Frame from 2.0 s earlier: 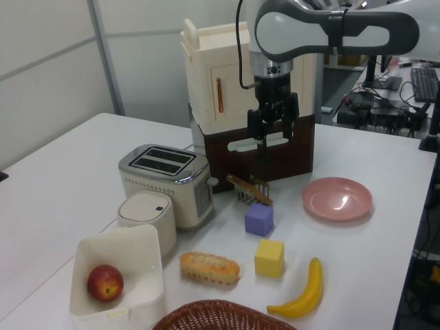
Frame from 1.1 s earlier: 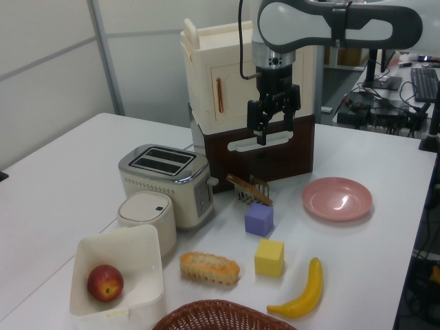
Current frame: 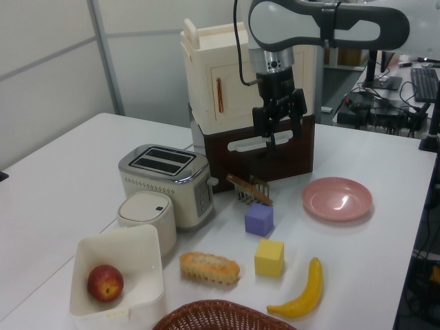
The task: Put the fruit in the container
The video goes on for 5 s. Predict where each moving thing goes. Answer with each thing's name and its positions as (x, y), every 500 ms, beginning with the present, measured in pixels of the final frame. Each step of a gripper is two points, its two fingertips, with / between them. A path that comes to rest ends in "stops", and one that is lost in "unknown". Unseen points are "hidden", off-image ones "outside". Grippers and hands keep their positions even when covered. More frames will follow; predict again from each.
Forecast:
yellow banana: (307, 297) (307, 297) (307, 297) (307, 297) (307, 297) (307, 297) (307, 297) (307, 297) (309, 298) (313, 301) (296, 278)
gripper: (297, 136)/(273, 151) (304, 138)/(278, 153) (317, 170)/(289, 184) (324, 207)/(294, 221) (329, 228)/(298, 240) (334, 244)/(301, 253) (335, 262)/(298, 265) (334, 275)/(297, 278) (325, 280)/(309, 282) (323, 279)/(311, 282) (302, 258)/(289, 260)

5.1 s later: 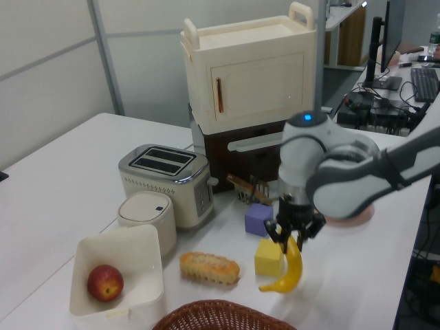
yellow banana: (290, 271) (260, 235) (217, 220) (177, 224) (143, 237) (135, 253) (144, 279) (149, 283) stops
gripper: (299, 251)/(286, 253) (269, 216)/(257, 217) (226, 205)/(213, 206) (191, 200)/(177, 201) (150, 214)/(137, 215) (141, 223)/(128, 224) (151, 224)/(116, 231) (160, 209)/(123, 217) (254, 168)/(229, 194) (296, 134)/(275, 150) (296, 140)/(274, 155)

